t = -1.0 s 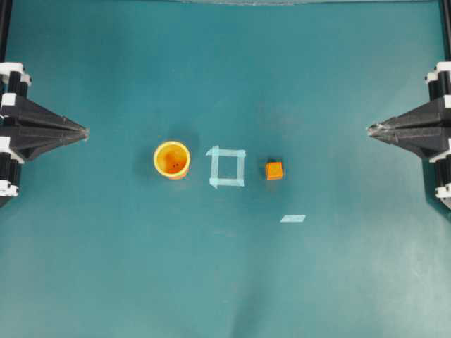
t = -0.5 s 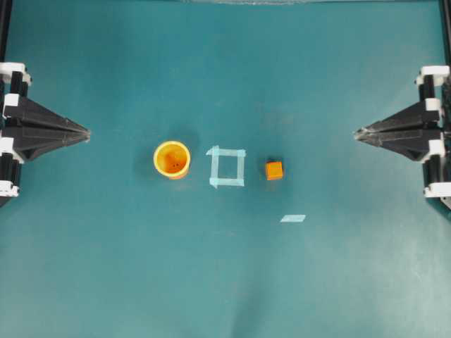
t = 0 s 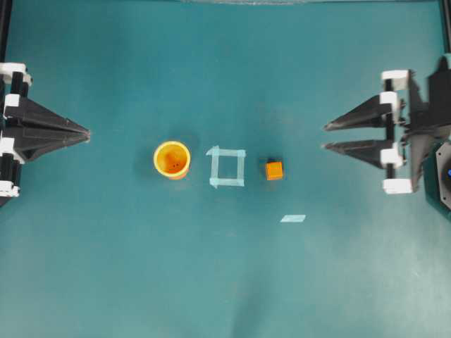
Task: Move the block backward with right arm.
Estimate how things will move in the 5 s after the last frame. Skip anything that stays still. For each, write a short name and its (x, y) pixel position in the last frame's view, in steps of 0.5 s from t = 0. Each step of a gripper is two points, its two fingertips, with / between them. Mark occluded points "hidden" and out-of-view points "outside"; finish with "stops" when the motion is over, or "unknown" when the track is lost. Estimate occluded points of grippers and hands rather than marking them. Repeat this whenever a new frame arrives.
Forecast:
orange block: (274, 170) (274, 170) (274, 170) (274, 170) (273, 166) (271, 161) (271, 135) (274, 92) (283, 50) (280, 1) hidden
robot's right gripper: (330, 158)/(330, 117) (288, 175)/(288, 131) (274, 183)/(274, 142) (273, 193)/(272, 152) (273, 191)/(272, 156) (268, 183)/(268, 150) (266, 159)/(268, 125) (268, 108)/(276, 76) (275, 65)/(288, 34) (272, 7)/outside outside

